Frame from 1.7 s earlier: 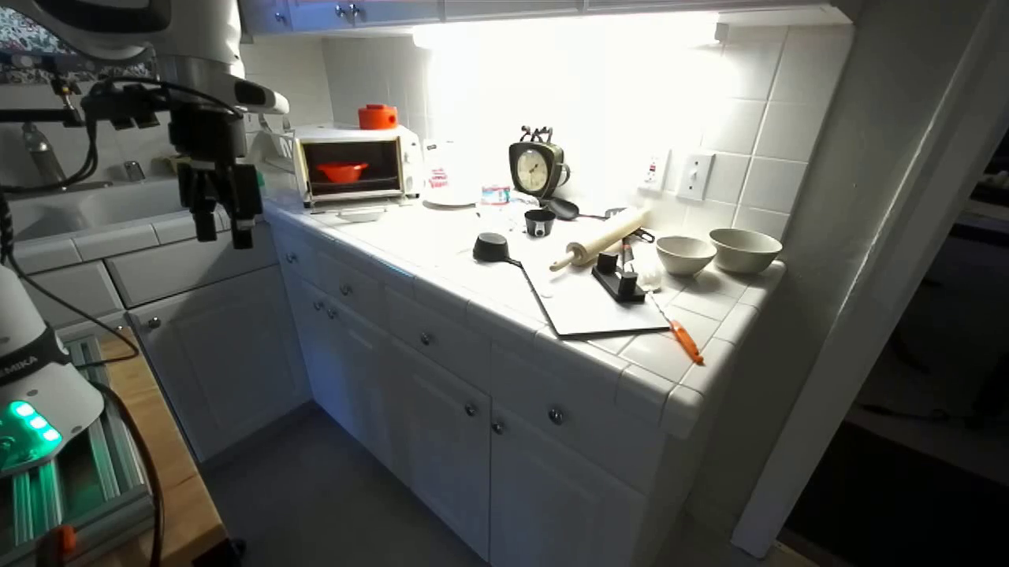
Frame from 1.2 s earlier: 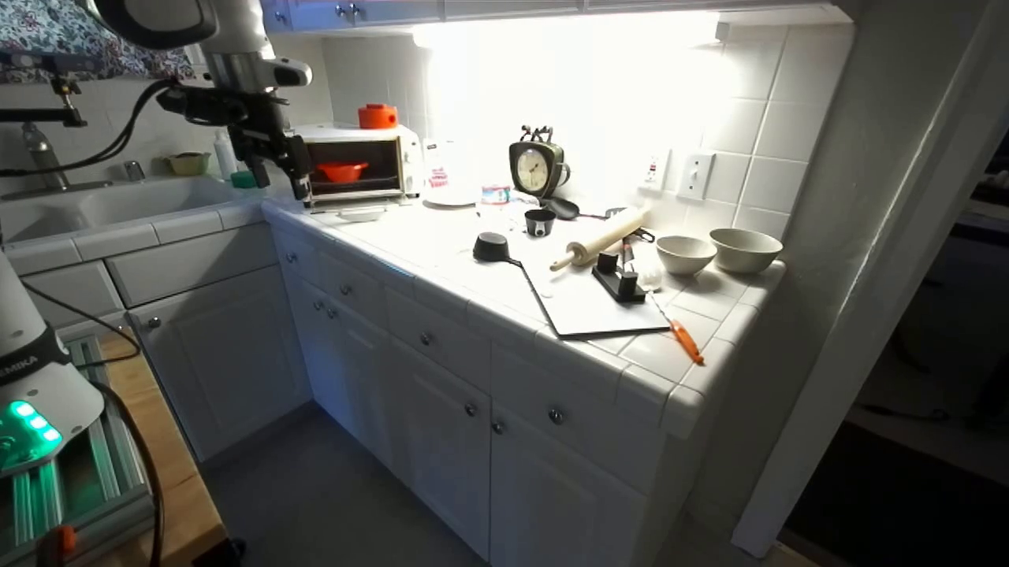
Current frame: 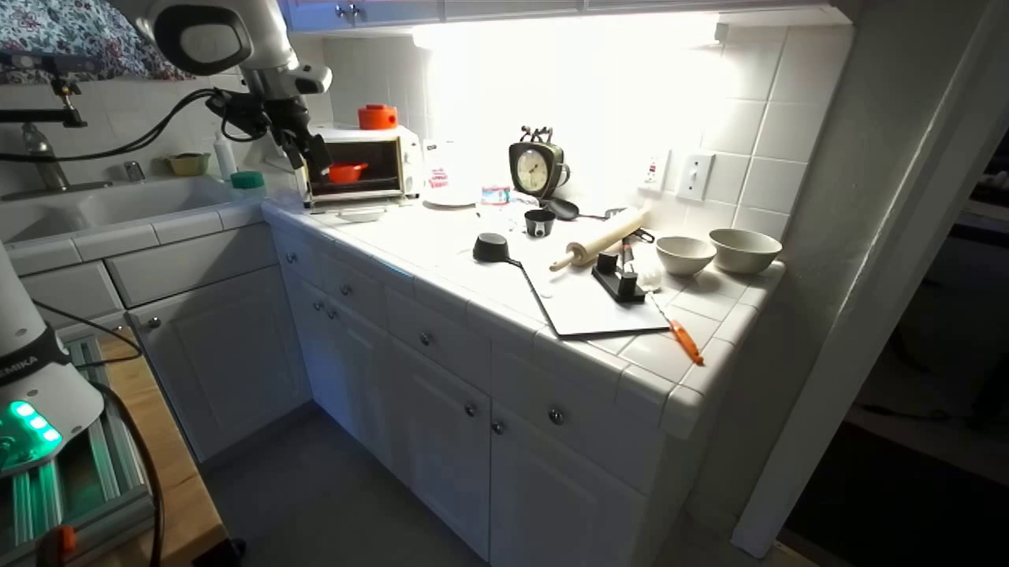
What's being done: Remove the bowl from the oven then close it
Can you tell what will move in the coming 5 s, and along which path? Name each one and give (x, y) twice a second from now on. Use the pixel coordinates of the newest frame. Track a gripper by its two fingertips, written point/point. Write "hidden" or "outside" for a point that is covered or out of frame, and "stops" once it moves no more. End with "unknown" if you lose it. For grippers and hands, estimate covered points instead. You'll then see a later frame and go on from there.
gripper: (327, 192)/(300, 175) (348, 184)/(326, 165) (350, 177)/(326, 158) (351, 177)/(327, 158) (358, 176)/(338, 156) (352, 184)/(339, 161) (351, 187)/(339, 164) (353, 191)/(341, 167) (356, 188)/(346, 169) stops

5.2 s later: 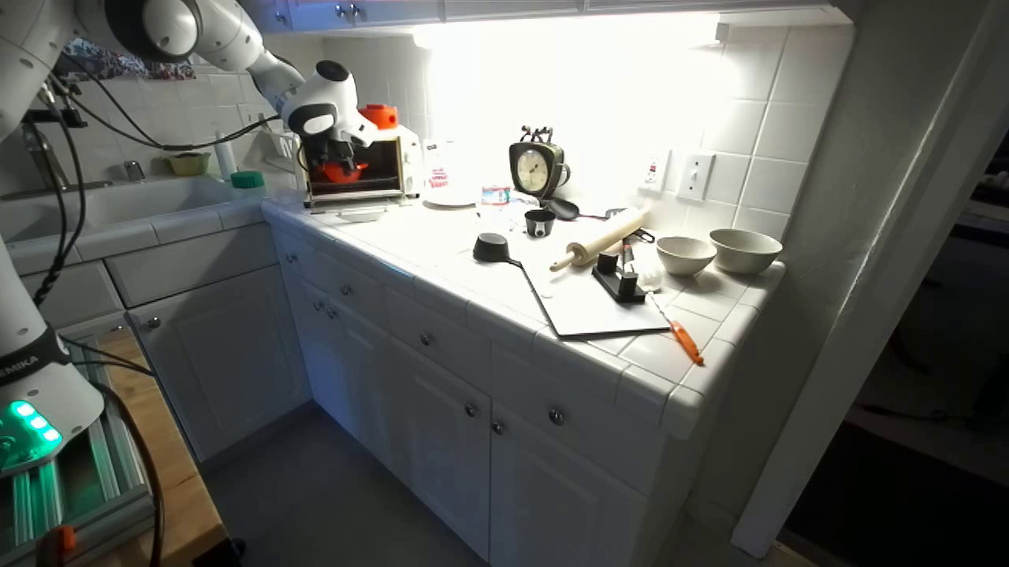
orange bowl: (342, 172) (339, 170) (343, 169) (350, 170) (358, 171) (365, 173) (377, 176) (392, 187) (402, 202) (405, 212) (405, 220)
gripper: (350, 183)/(348, 178) (349, 182)/(348, 181) (350, 179)/(350, 178) (359, 180)/(358, 179) (367, 177)/(367, 177) (371, 182)/(371, 182) (383, 186)/(383, 186) (392, 197)/(392, 196) (401, 216)/(402, 215) (401, 229)/(401, 229) (397, 239)/(403, 229)

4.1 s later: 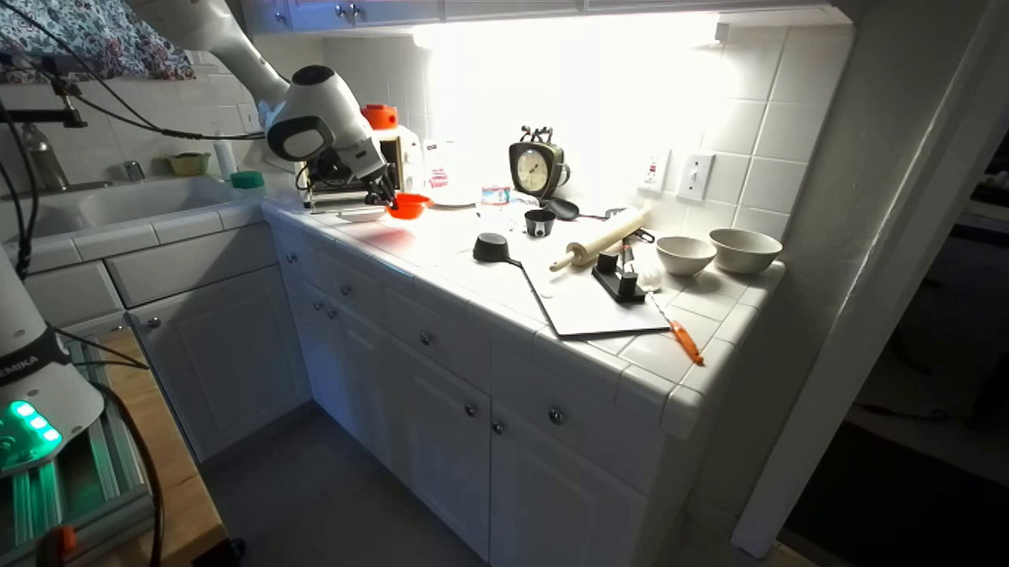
gripper: (402, 221)/(402, 220) (400, 232)/(401, 231) (395, 240)/(404, 225) (376, 219)/(392, 191) (332, 202)/(339, 175) (324, 224)/(323, 198) (330, 231)/(325, 205) (330, 228)/(325, 201) (331, 226)/(327, 198) (332, 227)/(329, 198) (332, 229)/(330, 207)

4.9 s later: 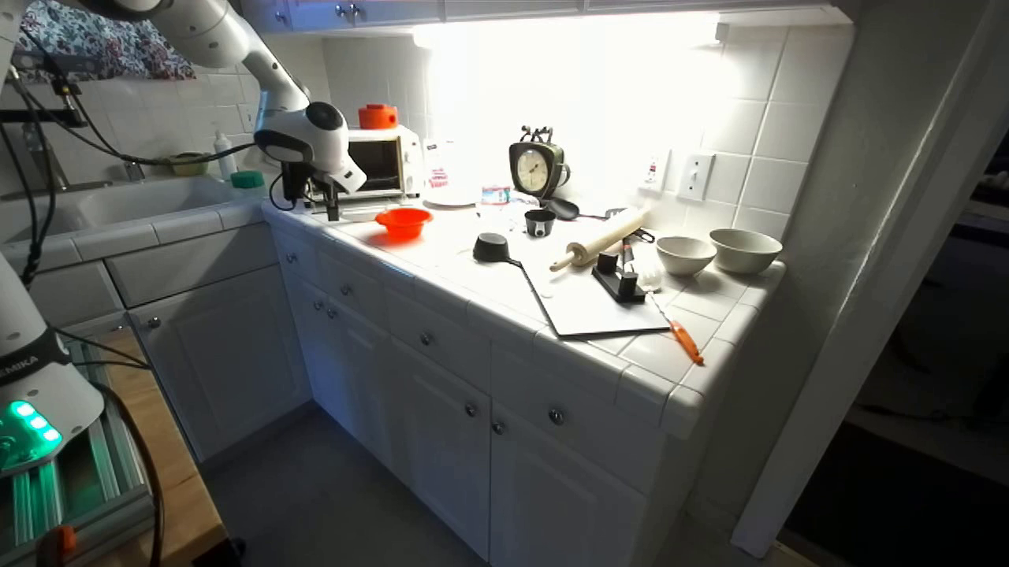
glass toaster oven door: (361, 206) (361, 205) (361, 203) (362, 200) (363, 197) (363, 194) (364, 190) (364, 187) (364, 185) (364, 182) (362, 177)
gripper: (332, 229)/(330, 205) (331, 222)/(330, 212) (332, 218)/(330, 206) (333, 215)/(329, 193) (335, 209)/(329, 183) (337, 204)/(329, 179) (339, 202)/(328, 177) (339, 196)/(324, 173) (339, 194)/(320, 171) (339, 191)/(315, 170) (337, 182)/(311, 162)

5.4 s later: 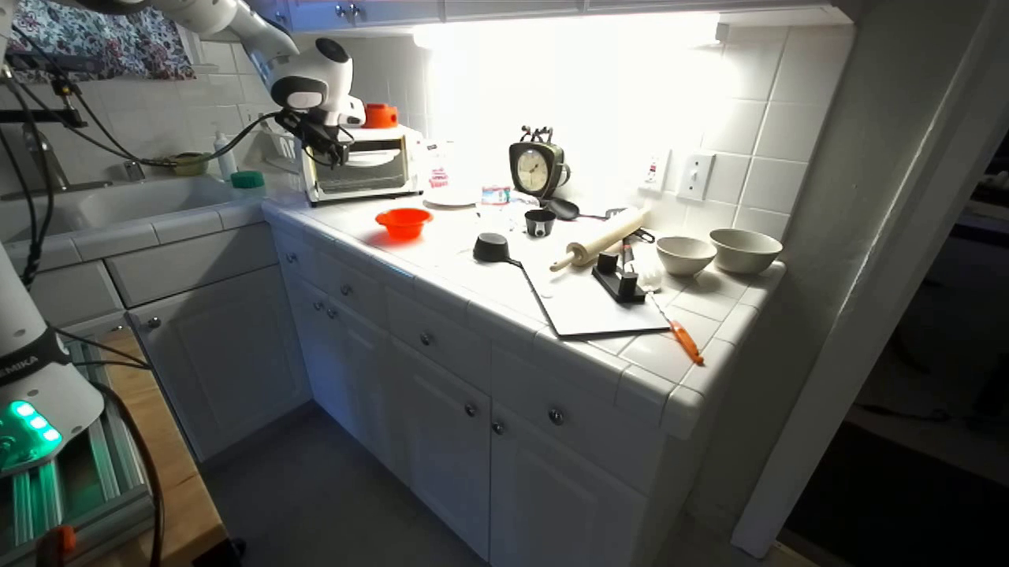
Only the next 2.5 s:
gripper: (335, 175)/(307, 155) (334, 172)/(304, 154) (333, 169)/(302, 153) (333, 169)/(302, 152) (333, 155)/(304, 140) (327, 146)/(303, 134)

